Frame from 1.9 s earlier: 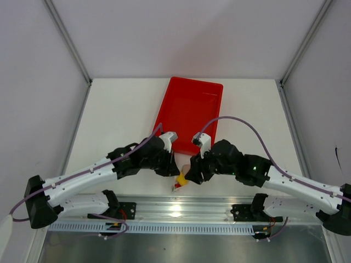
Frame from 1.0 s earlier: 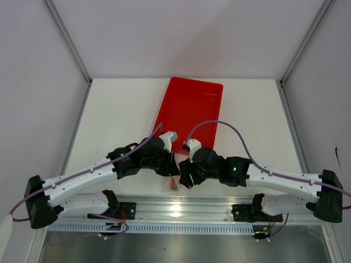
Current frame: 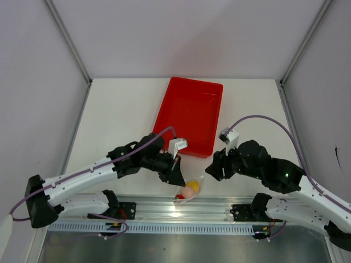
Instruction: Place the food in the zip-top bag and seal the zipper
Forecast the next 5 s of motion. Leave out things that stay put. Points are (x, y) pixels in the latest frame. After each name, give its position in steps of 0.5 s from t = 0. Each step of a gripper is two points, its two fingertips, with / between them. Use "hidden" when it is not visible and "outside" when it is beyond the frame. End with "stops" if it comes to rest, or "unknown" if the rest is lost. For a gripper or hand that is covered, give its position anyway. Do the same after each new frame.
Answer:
clear zip-top bag: (188, 190) (188, 196) (187, 200) (187, 201) (188, 199) (188, 196) (187, 195) (189, 190) (192, 192) (191, 192) (188, 191)
red chili pepper: (183, 196) (183, 202) (182, 206) (184, 206) (185, 204) (184, 199) (184, 198) (186, 194) (192, 201) (191, 200) (188, 199)
pinkish egg: (187, 192) (187, 199) (185, 202) (186, 203) (187, 201) (186, 197) (185, 196) (188, 192) (189, 195) (186, 193) (182, 192)
yellow lemon: (192, 187) (195, 195) (197, 199) (200, 202) (202, 201) (202, 199) (200, 197) (203, 192) (206, 197) (203, 196) (199, 195)
robot's left gripper: (185, 184)/(185, 184) (185, 192)/(185, 192) (182, 194)/(182, 194) (181, 194)/(181, 194) (184, 192)/(184, 192) (184, 185)/(184, 185) (183, 185)/(183, 185) (186, 182)/(186, 182) (187, 179)/(186, 180) (180, 159)/(180, 168) (183, 160)/(181, 176)
robot's right gripper: (205, 170)/(213, 164) (203, 180)/(207, 173) (212, 185)/(213, 176) (211, 191)/(210, 181) (207, 193)/(205, 183) (212, 191)/(211, 181) (207, 190)/(205, 179) (199, 188)/(198, 184) (195, 186)/(195, 186) (196, 183)/(196, 183) (187, 183)/(187, 183)

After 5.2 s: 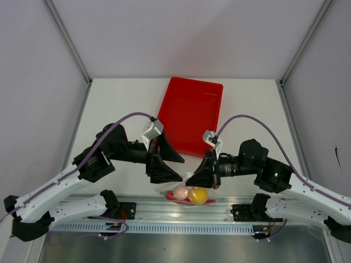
clear zip-top bag: (187, 191) (184, 190) (182, 189) (182, 189) (182, 189) (183, 190) (183, 188) (182, 188) (183, 183) (191, 182) (195, 181)
red chili pepper: (186, 199) (184, 198) (182, 196) (182, 197) (182, 198) (182, 199) (182, 195) (182, 196) (182, 191) (190, 190) (196, 189)
pinkish egg: (180, 192) (177, 190) (175, 188) (176, 188) (177, 188) (177, 190) (176, 188) (176, 188) (176, 184) (182, 182) (186, 181)
yellow lemon: (198, 195) (194, 193) (192, 191) (193, 191) (194, 193) (193, 193) (193, 190) (192, 191) (193, 187) (200, 185) (204, 184)
robot's left gripper: (185, 162)/(183, 178) (184, 163)/(183, 176) (184, 165)/(184, 178) (185, 171)/(185, 173) (185, 171)/(185, 171) (187, 173)/(187, 173) (187, 169)/(187, 178) (187, 169)/(187, 174) (187, 170)/(187, 170) stops
robot's right gripper: (185, 183)/(185, 183) (180, 183)/(180, 183) (179, 180)/(179, 180) (180, 178)/(180, 178) (181, 180)/(181, 179) (182, 181)/(182, 181) (182, 181)/(182, 181) (182, 180)/(182, 180) (181, 178)/(181, 178) (185, 171)/(185, 171) (187, 169)/(187, 169)

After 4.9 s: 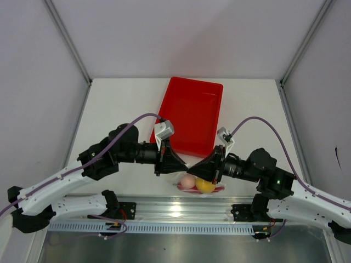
clear zip-top bag: (197, 181) (177, 181) (179, 185) (183, 186) (197, 183) (201, 176) (201, 177) (196, 178) (192, 180) stops
red chili pepper: (198, 190) (176, 189) (180, 192) (184, 196) (199, 192) (202, 184) (202, 186) (195, 187) (190, 189) stops
pinkish egg: (188, 181) (171, 181) (174, 185) (178, 188) (188, 184) (190, 178) (190, 178) (186, 179) (183, 181) stops
yellow lemon: (206, 184) (187, 184) (190, 188) (195, 190) (206, 185) (208, 179) (208, 180) (204, 182) stops
robot's left gripper: (188, 167)/(188, 167) (187, 169)/(187, 169) (186, 172)/(186, 172) (186, 169)/(186, 169) (186, 166)/(186, 166) (184, 166)/(186, 174) (181, 168)/(184, 179) (179, 174)/(179, 174) (177, 176)/(177, 176) (179, 178)/(179, 178) (179, 179)/(179, 179)
robot's right gripper: (187, 169)/(187, 169) (180, 175)/(181, 172) (180, 178)/(180, 178) (181, 178)/(181, 178) (186, 170)/(186, 170) (188, 166)/(188, 166) (187, 166)/(187, 166) (187, 169)/(187, 169) (188, 172)/(188, 170) (185, 173)/(186, 171) (185, 172)/(185, 172)

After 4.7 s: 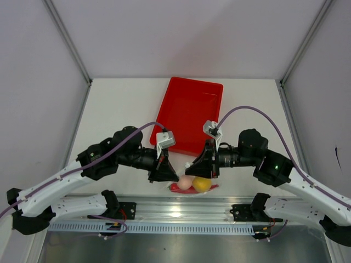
clear zip-top bag: (191, 181) (191, 181) (190, 180) (188, 178) (185, 177) (184, 176) (183, 175) (184, 174) (187, 173) (196, 170) (204, 166)
red chili pepper: (191, 190) (191, 190) (190, 189) (188, 188) (186, 187) (184, 186) (183, 185) (184, 183) (186, 182) (196, 182) (202, 180)
pinkish egg: (184, 182) (185, 182) (184, 181) (182, 180) (180, 179) (178, 178) (177, 176) (178, 174) (180, 173) (189, 171) (197, 167)
yellow lemon: (202, 184) (202, 184) (201, 183) (199, 182) (197, 181) (195, 180) (194, 179) (195, 178) (197, 178) (207, 176) (214, 172)
robot's left gripper: (179, 178)/(179, 178) (179, 178)/(179, 179) (178, 161)/(182, 173) (182, 152)/(186, 164) (184, 154)/(186, 161) (185, 156)/(186, 160) (185, 158)/(185, 158) (185, 158)/(185, 158) (186, 159)/(186, 159) (183, 161)/(183, 161) (177, 168)/(177, 168)
robot's right gripper: (185, 172)/(185, 171) (185, 172)/(185, 172) (184, 172)/(184, 172) (183, 170)/(183, 170) (181, 169)/(181, 169) (179, 167)/(179, 167) (179, 165)/(179, 165) (180, 165)/(180, 165) (181, 162)/(181, 162) (190, 154)/(190, 154) (200, 145)/(200, 145)

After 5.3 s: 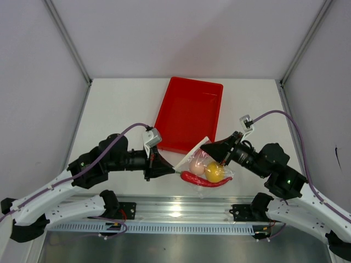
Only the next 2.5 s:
clear zip-top bag: (205, 167) (212, 153) (231, 144) (237, 149) (243, 153) (247, 157)
red chili pepper: (203, 181) (215, 161) (229, 153) (234, 155) (240, 158) (242, 160)
pinkish egg: (197, 167) (206, 153) (225, 142) (234, 145) (242, 150) (246, 152)
yellow lemon: (215, 172) (221, 160) (236, 151) (242, 156) (249, 160) (252, 163)
robot's left gripper: (175, 170)/(175, 170) (164, 157)/(176, 170) (158, 146)/(173, 157) (163, 156)/(176, 167) (164, 160)/(175, 171) (165, 160)/(176, 171)
robot's right gripper: (202, 145)/(202, 145) (202, 140)/(202, 140) (224, 128)/(224, 128) (245, 128)/(245, 128) (255, 136)/(261, 144) (263, 126)/(276, 140)

